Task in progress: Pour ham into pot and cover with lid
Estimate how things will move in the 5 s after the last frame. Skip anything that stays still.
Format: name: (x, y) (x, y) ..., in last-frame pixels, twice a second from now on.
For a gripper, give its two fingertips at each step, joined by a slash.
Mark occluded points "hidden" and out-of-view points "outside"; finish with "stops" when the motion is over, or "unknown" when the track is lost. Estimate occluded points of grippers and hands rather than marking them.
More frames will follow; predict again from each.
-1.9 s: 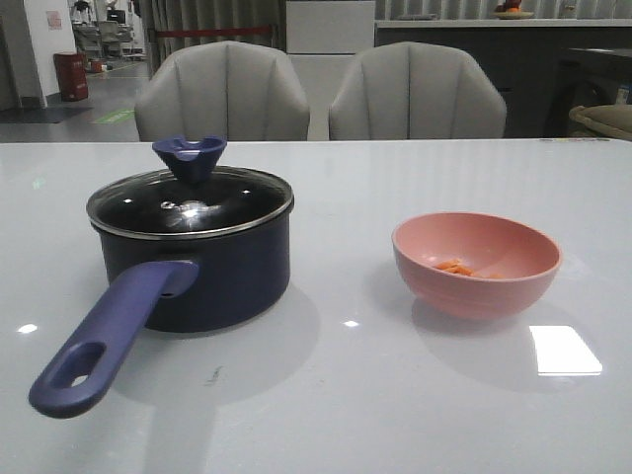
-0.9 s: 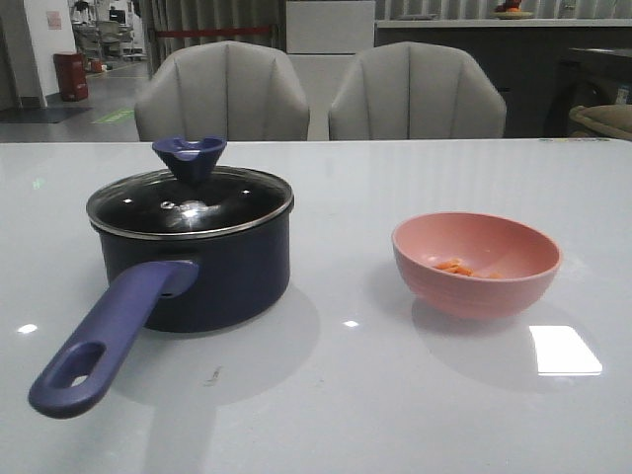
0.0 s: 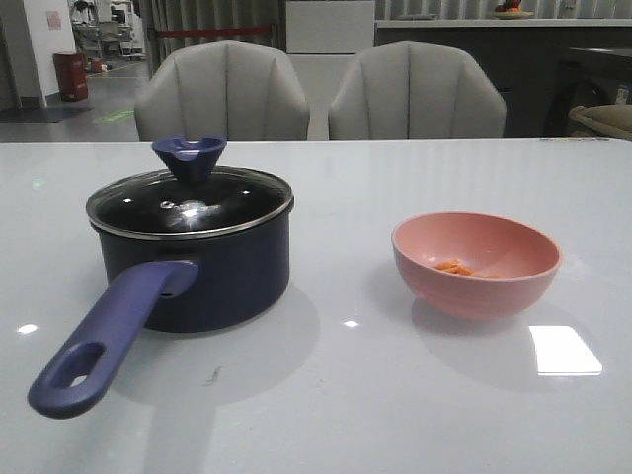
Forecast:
glass lid with blue knob: (190, 196) (190, 196) (190, 196) (190, 196) (190, 196) (190, 196) (191, 196) (113, 190) (35, 183) (6, 293) (8, 308)
robot's left gripper: outside outside outside (20, 33)/(99, 19) (186, 89)/(255, 85) (216, 136)/(281, 134) (223, 162)/(273, 162) (221, 126)/(269, 126) outside/(48, 85) outside outside

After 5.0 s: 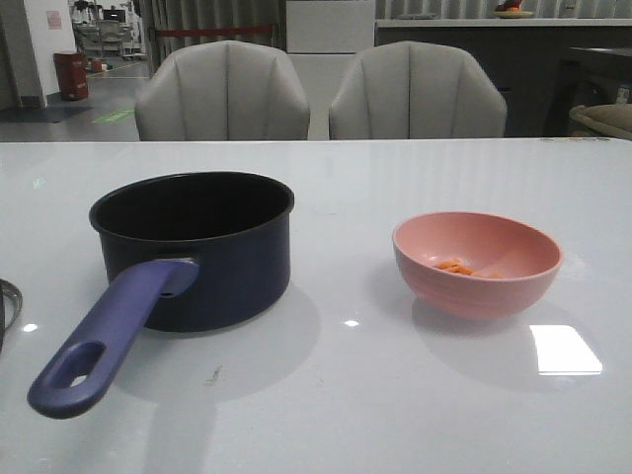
pink bowl: (477, 264) (477, 264) (477, 264) (477, 264) (477, 264) (477, 264) (474, 259) (467, 247) (398, 164) (264, 64) (208, 64)
orange ham slices: (462, 271) (462, 271) (462, 271) (462, 271) (462, 271) (462, 271) (459, 266) (451, 253) (384, 172) (257, 86) (212, 113)
robot's right gripper: outside outside outside outside outside outside (593, 198)/outside (518, 249)/(551, 254) (488, 161)/(506, 165) (315, 45)/(332, 45) (261, 21)/(278, 18)

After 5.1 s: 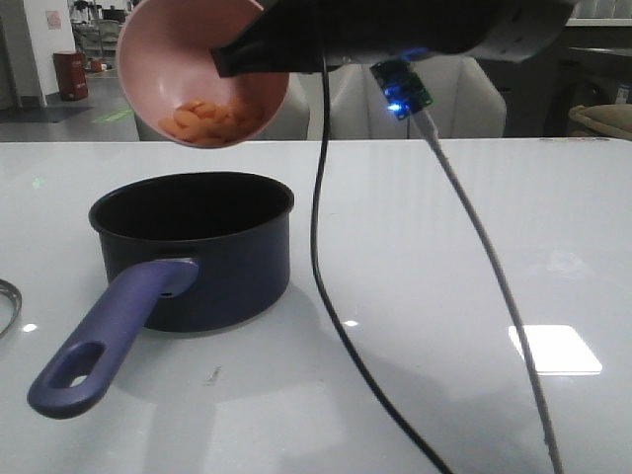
pink bowl: (203, 67) (186, 97) (171, 84) (235, 75) (358, 137) (485, 248) (511, 274) stops
orange ham slices: (209, 122) (194, 178) hidden hidden hidden hidden hidden hidden hidden hidden hidden
robot's right gripper: (252, 35)/(269, 30) (208, 41)/(218, 22) (222, 54)/(237, 41) (270, 53)/(288, 54) (482, 126)/(499, 127) (552, 230)/(571, 231) (542, 196)/(593, 196) outside outside outside outside

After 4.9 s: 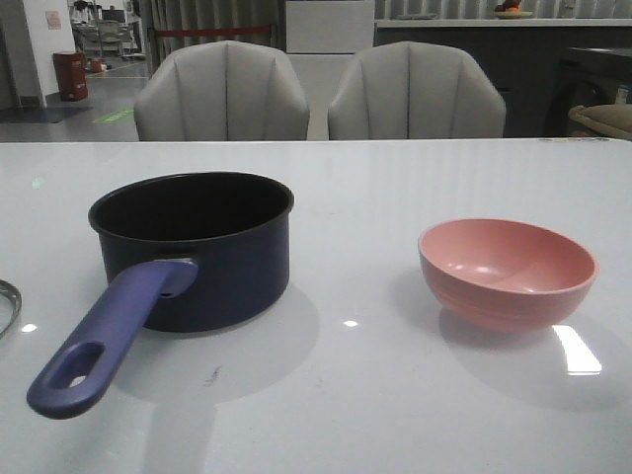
glass lid with blue knob: (8, 308) (8, 308) (8, 308) (8, 308) (8, 308) (9, 309) (9, 271) (11, 190) (97, 138) (175, 188) (175, 184)
robot's left gripper: outside outside outside outside outside outside outside outside (144, 97)/(191, 89) (206, 139)/(248, 134) (207, 138)/(250, 134)

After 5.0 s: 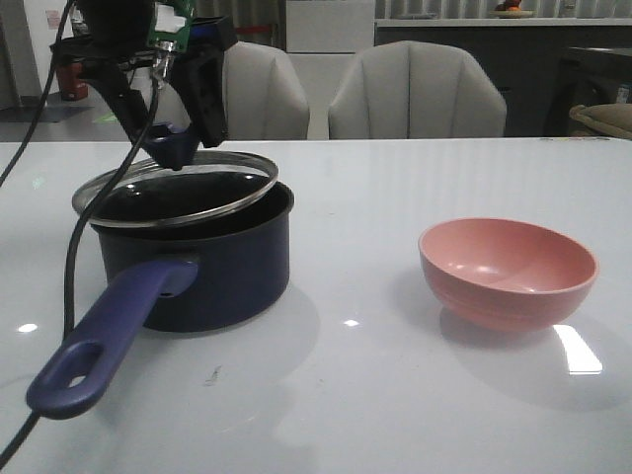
glass lid with blue knob: (175, 184) (180, 192) (194, 197) stops
robot's left gripper: (207, 138)/(250, 134) (220, 154)/(269, 150) (235, 161)/(287, 153) (227, 146)/(280, 141) (199, 19)/(257, 7) outside outside outside outside outside outside

